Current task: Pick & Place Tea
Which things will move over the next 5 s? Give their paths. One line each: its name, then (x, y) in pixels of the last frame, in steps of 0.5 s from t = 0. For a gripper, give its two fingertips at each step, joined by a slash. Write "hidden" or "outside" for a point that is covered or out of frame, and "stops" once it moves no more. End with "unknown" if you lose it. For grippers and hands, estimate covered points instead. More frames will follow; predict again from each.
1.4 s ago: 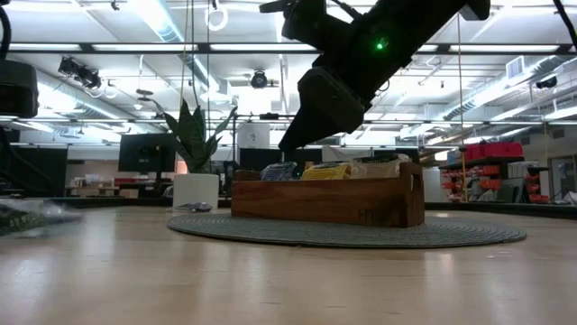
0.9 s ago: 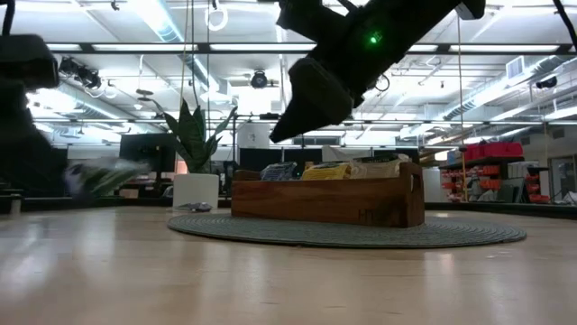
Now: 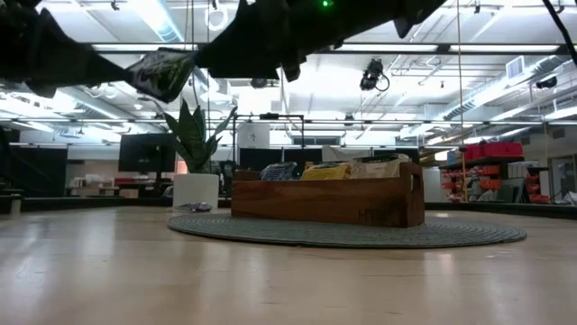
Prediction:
dark floral tea packet: (162, 74) (177, 71) (192, 68) (211, 67) (247, 76) (283, 85) (294, 96) (281, 97) (262, 95) (243, 93) (215, 77)
robot's left gripper: (125, 76)/(125, 76) (145, 57)/(145, 57) (149, 48)/(149, 48) (144, 41)/(143, 38) (137, 31)/(135, 27) (124, 2)/outside (128, 38)/(117, 30) (133, 49)/(123, 43) (132, 54)/(122, 48) (133, 59)/(123, 50) (155, 84)/(134, 62)
robot's right gripper: (199, 61)/(211, 71) (187, 31)/(199, 47) (193, 44)/(195, 46) (226, 67)/(226, 67) (273, 99)/(273, 99) (294, 84)/(294, 84) (303, 85)/(303, 85) (298, 118)/(298, 118) (295, 125)/(295, 125) (260, 86)/(260, 86) (219, 64)/(219, 64)

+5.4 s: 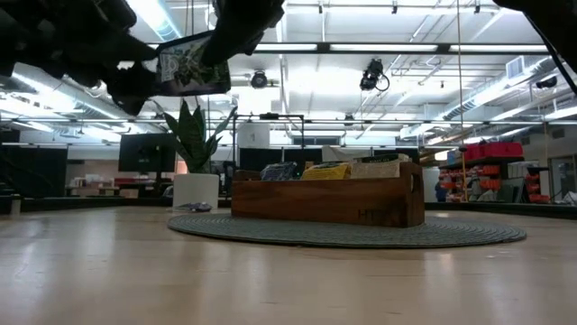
dark floral tea packet: (193, 65) (186, 73) (184, 74) (180, 81) (168, 73) (179, 47) (188, 35) (199, 39) (223, 68) (262, 107) (274, 120)
robot's left gripper: (176, 87)/(153, 59) (175, 76)/(156, 54) (169, 71)/(168, 71) (164, 77)/(164, 77) (149, 74)/(149, 74) (156, 45)/(156, 45) (166, 33)/(166, 33) (175, 35)/(174, 35) (178, 67)/(173, 61) (169, 88)/(166, 84) (160, 83)/(158, 79)
robot's right gripper: (210, 63)/(210, 63) (204, 70)/(204, 70) (200, 67)/(199, 69) (218, 71)/(217, 81) (204, 74)/(207, 83) (222, 44)/(225, 55) (217, 27)/(220, 39) (214, 35)/(214, 36) (244, 63)/(244, 63) (276, 103)/(276, 103) (284, 107)/(284, 107)

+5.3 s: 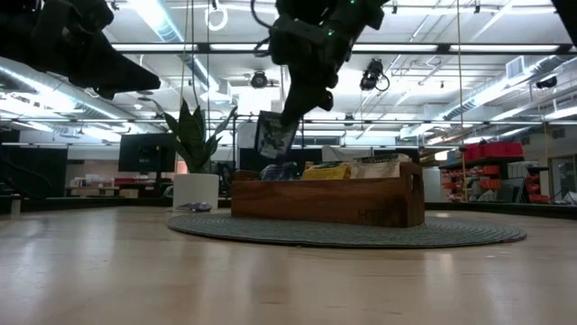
dark floral tea packet: (276, 135) (276, 161) (275, 171) (275, 177) stops
robot's left gripper: (159, 84)/(157, 80) (159, 87)/(156, 83) (159, 87)/(156, 84) (158, 87)/(156, 84) (156, 93)/(154, 89) (156, 104)/(154, 101) (162, 146)/(163, 146) (173, 171)/(178, 177) (184, 186)/(187, 196) (197, 201)/(199, 212) (187, 213)/(189, 219)
robot's right gripper: (283, 123)/(283, 123) (283, 148)/(283, 148) (282, 164)/(282, 165) (285, 162)/(288, 165) (237, 113)/(241, 116) (255, 45)/(257, 51) (315, 45)/(315, 50) (319, 62)/(318, 65) (346, 43)/(344, 46) (350, 49)/(348, 52) (354, 42)/(351, 46)

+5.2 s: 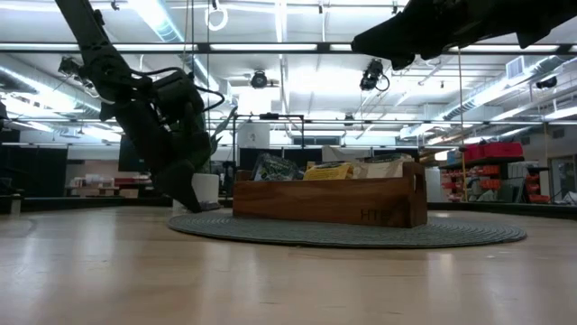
dark floral tea packet: (203, 207) (197, 207) (179, 209) (164, 211) (156, 212) (156, 212) (156, 207) (155, 193) (155, 180) (168, 155) (191, 125)
robot's left gripper: (187, 218)/(187, 219) (181, 221)/(181, 221) (151, 225)/(151, 225) (148, 185)/(147, 185) (125, 189)/(104, 192) (136, 210)/(113, 219) (139, 214)/(123, 219) (130, 221)/(130, 221) (135, 175)/(134, 175) (153, 128)/(153, 128) (173, 100)/(173, 100)
robot's right gripper: (354, 43)/(351, 47) (354, 44)/(351, 48) (355, 48)/(352, 52) (355, 49)/(352, 53) (356, 51)/(353, 56) (356, 52)/(353, 56) (356, 52)/(353, 56) (356, 53)/(353, 57) (342, 51)/(339, 54) (272, 75)/(269, 79) (228, 90)/(230, 92)

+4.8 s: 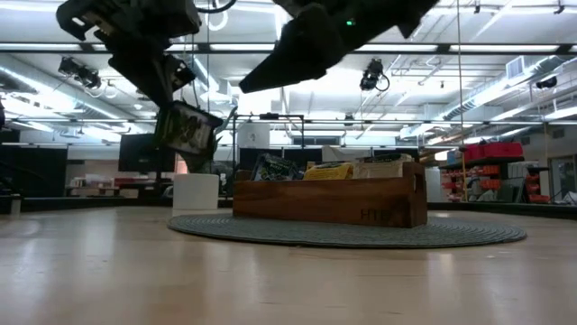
dark floral tea packet: (188, 129) (196, 118) (206, 112) (205, 111) (212, 95) (220, 78) (227, 49) (228, 23) (227, 5) (215, 15) (210, 39)
robot's left gripper: (166, 110)/(166, 110) (176, 98)/(176, 98) (185, 92)/(185, 92) (191, 88)/(191, 88) (192, 91)/(185, 88) (179, 78)/(176, 76) (181, 70)/(178, 68) (183, 43)/(179, 38) (196, 53)/(189, 39) (208, 52)/(203, 42) (205, 48)/(205, 47)
robot's right gripper: (243, 88)/(243, 90) (217, 87)/(220, 91) (212, 101)/(216, 105) (214, 102)/(215, 103) (230, 121)/(230, 121) (231, 91)/(231, 91) (239, 46)/(239, 46) (239, 22)/(239, 22) outside (223, 18)/(223, 18) (221, 28)/(221, 28)

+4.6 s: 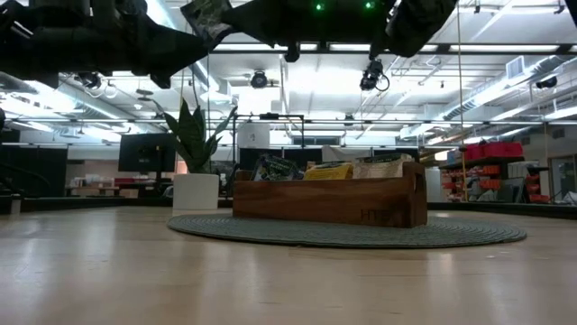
dark floral tea packet: (213, 17) (210, 45) (207, 72) (203, 99) (203, 106) (207, 99) (219, 96) (236, 98) (252, 99) (267, 111) (274, 134)
robot's left gripper: (208, 51)/(204, 43) (205, 49)/(205, 48) (202, 84)/(202, 84) (191, 120)/(191, 120) (188, 123)/(188, 123) (192, 113)/(192, 113) (193, 112)/(193, 112) (197, 107)/(196, 106) (200, 123)/(198, 121) stops
robot's right gripper: (224, 18)/(224, 18) (220, 30)/(220, 30) (223, 55)/(228, 60) (226, 58)/(232, 68) (213, 59)/(219, 69) (210, 68)/(217, 77) (213, 71)/(216, 76) (218, 73)/(218, 73) (245, 81)/(245, 81) (276, 92)/(276, 92) (273, 119)/(273, 119)

